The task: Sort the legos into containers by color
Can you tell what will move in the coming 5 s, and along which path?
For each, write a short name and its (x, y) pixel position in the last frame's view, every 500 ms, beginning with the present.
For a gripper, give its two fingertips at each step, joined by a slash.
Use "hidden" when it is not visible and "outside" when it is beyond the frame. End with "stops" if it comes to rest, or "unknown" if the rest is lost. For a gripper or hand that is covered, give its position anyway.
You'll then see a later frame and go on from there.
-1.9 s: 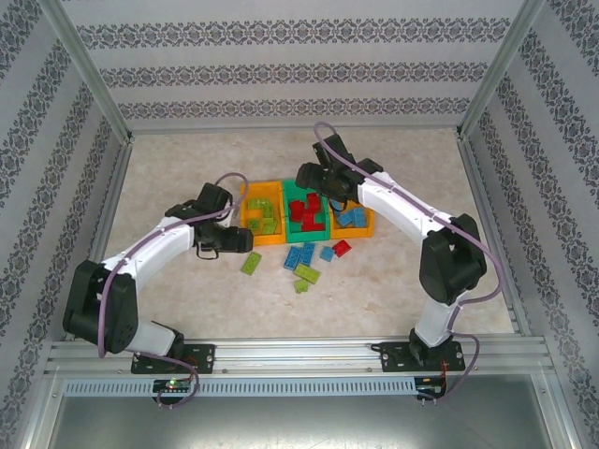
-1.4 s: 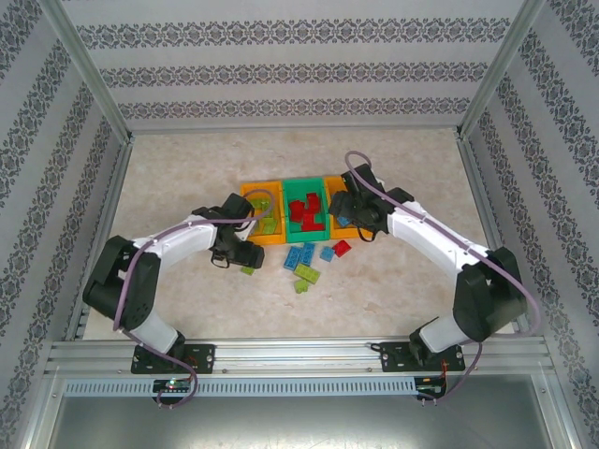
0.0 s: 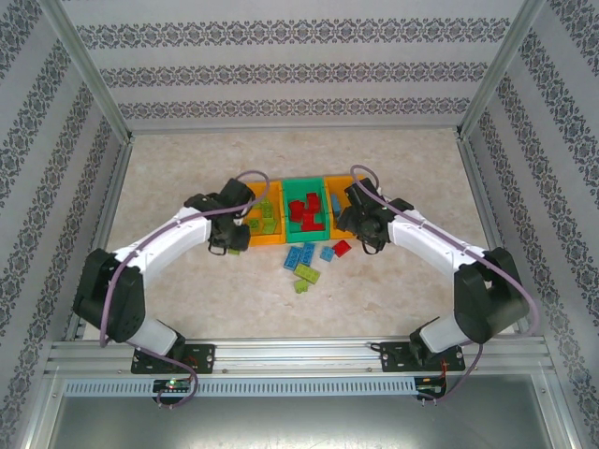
long lime green brick: (237, 244) (258, 214) (258, 218) (260, 224) stops
small blue brick: (327, 254) (327, 254) (327, 254) (327, 254) hidden hidden hidden hidden (344, 216) (343, 217) hidden
small red brick: (342, 248) (342, 248) hidden hidden (356, 255) stops
robot's left gripper: (232, 243)/(241, 244) (248, 207)/(257, 207) (253, 204)/(268, 204) (251, 207)/(270, 207) (249, 210)/(268, 210) (249, 211)/(268, 211) (249, 213)/(268, 213) (248, 215)/(267, 215) (243, 216)/(263, 216) (228, 226)/(253, 226) (230, 233)/(255, 231)
robot's right gripper: (347, 225)/(371, 238) (326, 233)/(349, 243) (319, 243)/(340, 251) (320, 245)/(339, 253) (319, 251)/(337, 258) (325, 258)/(344, 267) (322, 252)/(339, 258) (331, 250)/(341, 252) (348, 211)/(358, 216) (338, 203)/(357, 213) (336, 235)/(361, 237)

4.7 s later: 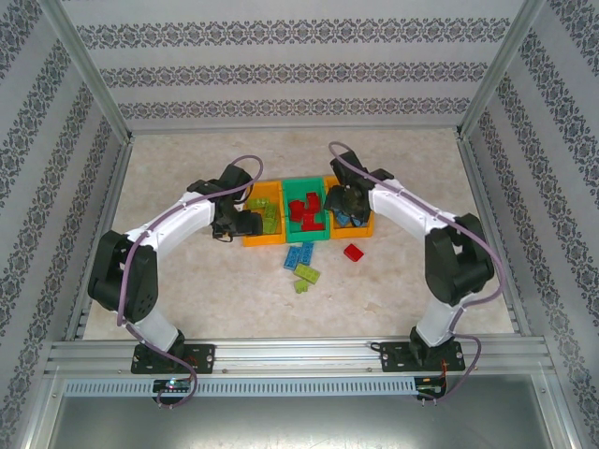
small red brick: (353, 253) (353, 253) (352, 253) (350, 256) hidden hidden (310, 214) hidden (305, 207) (301, 204) hidden
robot's right gripper: (333, 206)/(355, 213) (335, 243)/(362, 243) (333, 251)/(358, 249) (333, 257)/(354, 256) (337, 260)/(348, 259) (317, 228)/(328, 227) (299, 207)/(315, 210) (295, 210)/(316, 214) (327, 222)/(344, 226) (321, 218)/(332, 220) (310, 230)/(326, 232)

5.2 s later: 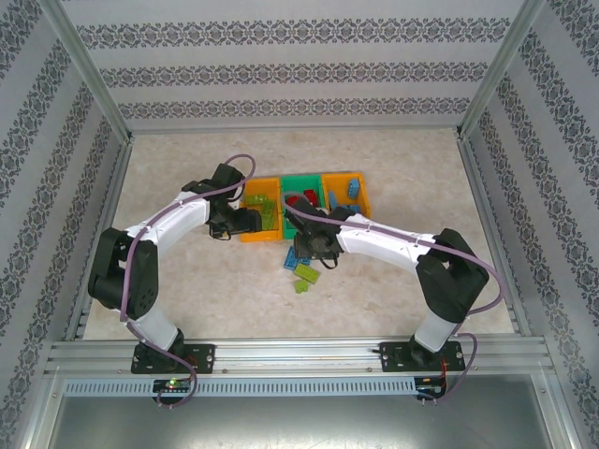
small lime green brick: (301, 286) (301, 286) (301, 286) (301, 286) hidden (267, 210) hidden hidden (268, 208) stops
robot's left gripper: (231, 232)/(255, 229) (224, 236)/(252, 233) (216, 240)/(246, 236) (214, 242)/(244, 237) (212, 242)/(242, 237) (206, 242)/(236, 236) (206, 245)/(237, 239) stops
robot's right gripper: (303, 250)/(321, 250) (290, 277)/(310, 274) (293, 285)/(311, 282) (295, 287)/(307, 284) (282, 260)/(292, 259) (263, 204)/(272, 206) (254, 199)/(277, 204) (299, 267)/(325, 258) (297, 281)/(319, 268) (300, 284)/(312, 276) (286, 271)/(294, 266)

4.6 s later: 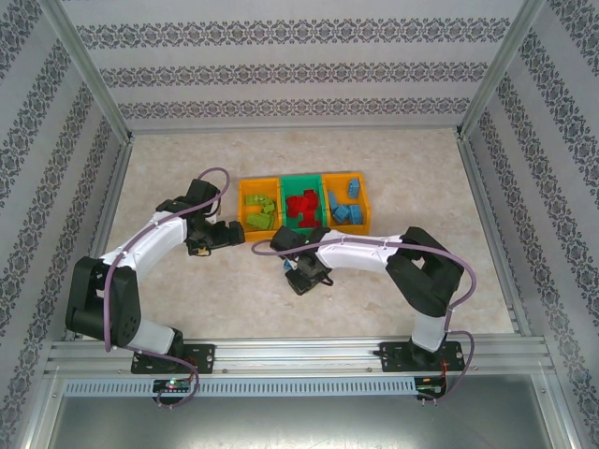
long blue brick: hidden (306, 254) (306, 254) (306, 254) (306, 254) (306, 254) (316, 260) (325, 266) hidden hidden (353, 213)
robot's left gripper: (208, 247)/(238, 241) (208, 248)/(238, 241) (208, 248)/(238, 242) (208, 248)/(238, 242) (213, 246)/(243, 240) (220, 244)/(250, 242) (225, 243)/(254, 244) (229, 244)/(258, 245) (232, 243)/(261, 245) (236, 239)/(265, 241) (257, 236)/(285, 246)
robot's right gripper: (301, 287)/(311, 280) (280, 258)/(289, 254) (252, 209)/(261, 209) (249, 199)/(271, 203) (286, 235)/(309, 236) (304, 251)/(324, 255) (315, 254)/(333, 258) (323, 261)/(344, 265) (318, 268)/(336, 270) (330, 250)/(340, 252) (343, 196)/(352, 199)

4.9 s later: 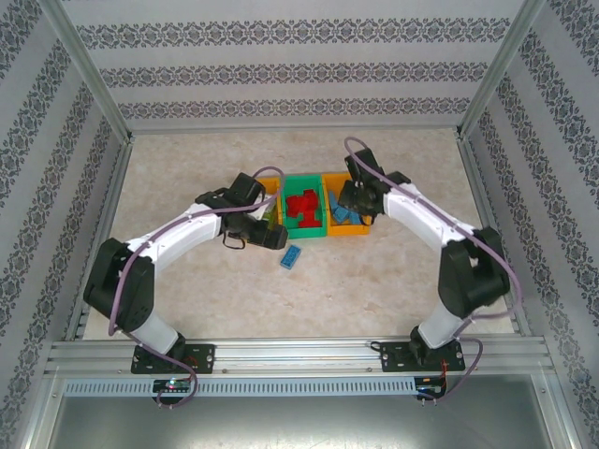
long blue brick: (290, 256) (290, 256) (290, 256) hidden hidden hidden hidden (343, 205) stops
robot's left gripper: (252, 234)/(281, 242) (266, 245)/(292, 258) (272, 248)/(294, 261) (279, 255)/(295, 265) (286, 253)/(292, 257) (341, 200)/(348, 203) (337, 201)/(351, 203) (320, 189)/(350, 194) (215, 198)/(250, 205) (165, 226)/(201, 225) (148, 231)/(182, 223)
robot's right gripper: (346, 202)/(355, 205) (337, 190)/(354, 197) (351, 196)/(371, 205) (368, 216)/(390, 226) (378, 223)/(399, 235) (381, 240)/(402, 253) (380, 244)/(400, 257) (379, 239)/(406, 251) (384, 213)/(418, 215) (393, 208)/(425, 211) (393, 202)/(425, 205)

